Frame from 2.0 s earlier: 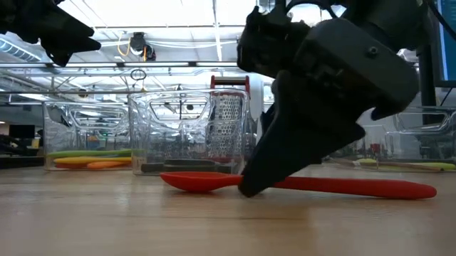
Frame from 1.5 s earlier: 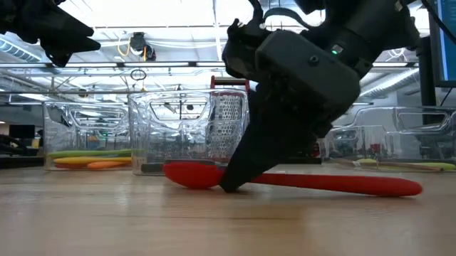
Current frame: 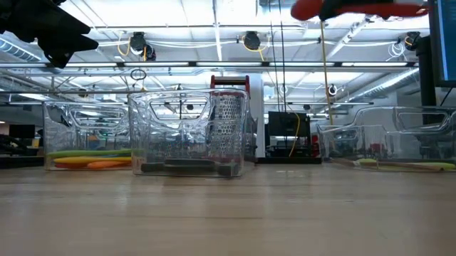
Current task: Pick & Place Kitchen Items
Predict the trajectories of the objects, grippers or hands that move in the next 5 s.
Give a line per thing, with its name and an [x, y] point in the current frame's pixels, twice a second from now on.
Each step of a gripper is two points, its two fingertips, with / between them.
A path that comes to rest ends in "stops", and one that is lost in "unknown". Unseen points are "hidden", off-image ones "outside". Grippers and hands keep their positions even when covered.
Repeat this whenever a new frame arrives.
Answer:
red silicone spoon: [360, 9] [369, 58] [378, 106] [385, 147] [381, 158] [374, 163] stops
robot's left gripper: [98, 44]/[90, 31] [98, 44]/[90, 31] [98, 44]/[90, 31] [98, 44]/[90, 31] [98, 44]/[90, 31] [98, 45]/[89, 33] [99, 41]/[90, 27] [103, 45]/[97, 34] [93, 47]/[83, 36] [96, 57]/[86, 47] [99, 59]/[92, 50]
robot's right gripper: [318, 9]/[319, 11] [335, 74]/[336, 74] [356, 118]/[357, 118] [361, 137]/[363, 136] [344, 132]/[349, 131] [323, 96]/[330, 100] [326, 61]/[326, 62] [344, 51]/[344, 51] [374, 39]/[374, 39] [395, 48]/[395, 48] [399, 58]/[398, 58]

